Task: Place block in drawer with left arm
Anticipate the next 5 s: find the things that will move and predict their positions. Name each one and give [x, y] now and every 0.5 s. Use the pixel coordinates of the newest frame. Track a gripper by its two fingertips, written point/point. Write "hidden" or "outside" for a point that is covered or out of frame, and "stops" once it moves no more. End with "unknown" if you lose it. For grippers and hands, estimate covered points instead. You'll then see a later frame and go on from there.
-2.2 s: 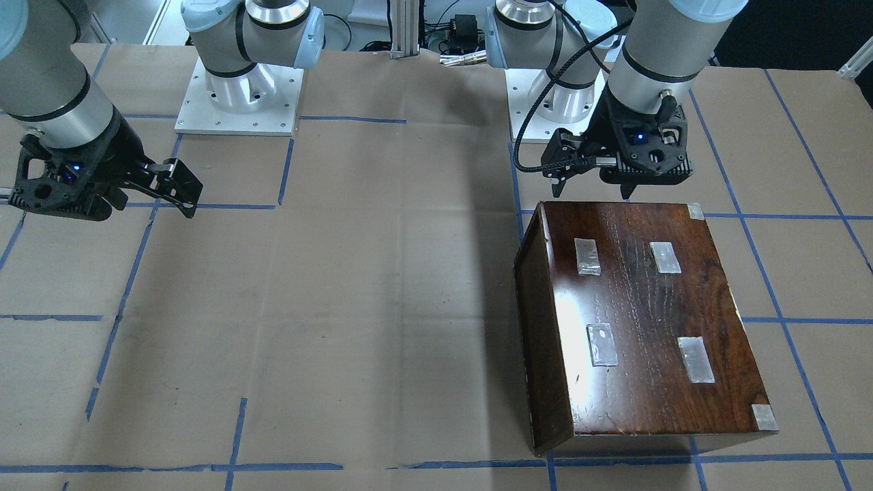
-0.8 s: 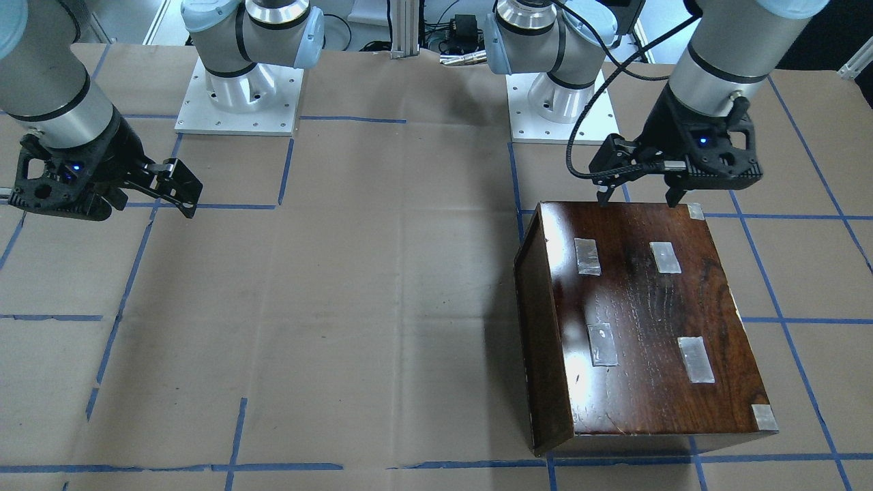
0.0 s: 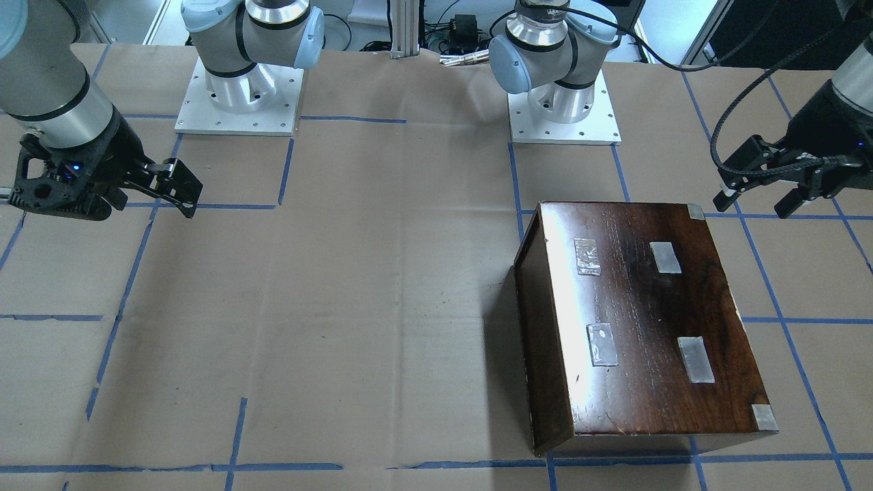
robot's left gripper: [773, 214]/[716, 208] [806, 232]/[758, 222] [817, 257]/[774, 248] [803, 280]/[765, 272] [783, 300]/[747, 292] [770, 322]/[733, 313] [767, 329]/[731, 321] [763, 334]/[728, 325] [765, 335]/[729, 327] [775, 336]/[738, 328] [784, 337]/[746, 329]

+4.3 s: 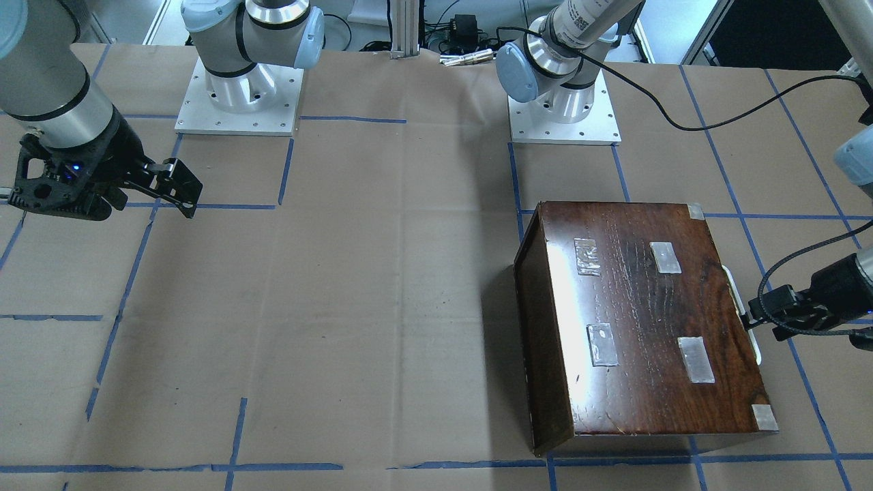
light wooden drawer: [671, 327] [683, 327] [695, 327] [707, 327] [715, 327] [722, 327] [725, 327] [731, 327] [744, 327] [753, 327] [760, 327]
robot's left gripper: [772, 335]/[736, 327] [781, 336]/[743, 329] [799, 338]/[761, 332] [812, 336]/[773, 331] [826, 334]/[785, 330] [835, 332]/[792, 327] [838, 331]/[794, 327] [844, 332]/[799, 327] [858, 325]/[813, 319] outside/[828, 325] outside/[851, 319]

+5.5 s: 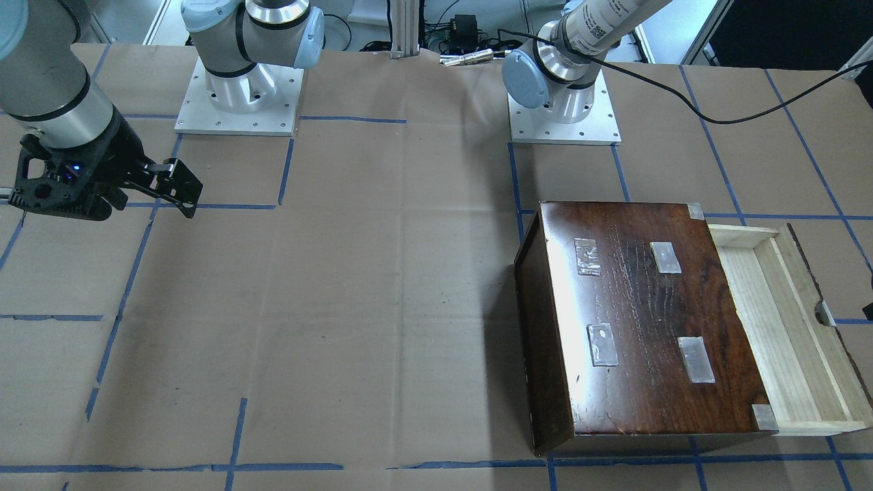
robot's left gripper: outside/[869, 316] outside outside outside outside outside outside outside outside outside outside

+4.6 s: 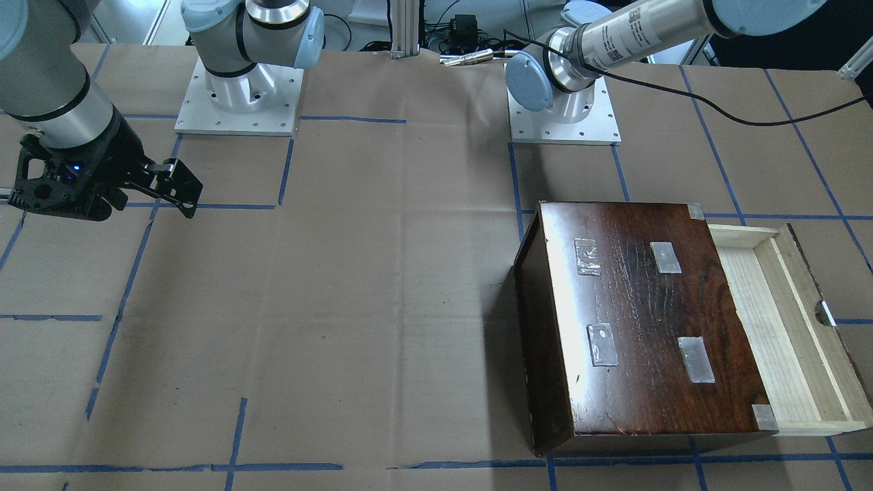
yellow block: hidden hidden hidden [776, 299] [769, 312] [762, 310] [756, 309] stops
robot's left gripper: outside outside [825, 285]/[793, 285] [776, 297]/[746, 298] [769, 311]/[739, 312] [774, 312]/[742, 313] [798, 307]/[746, 310] [814, 283]/[758, 288] [791, 241]/[735, 248] [718, 207]/[660, 215] [656, 190]/[596, 197]

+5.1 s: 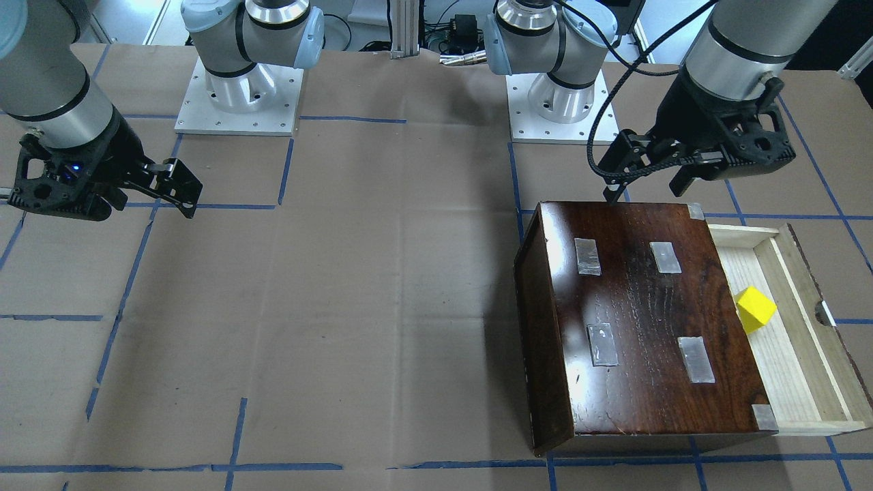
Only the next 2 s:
robot's left gripper: [652, 189]/[592, 196] [628, 188]/[566, 192] [617, 191]/[553, 187] stops

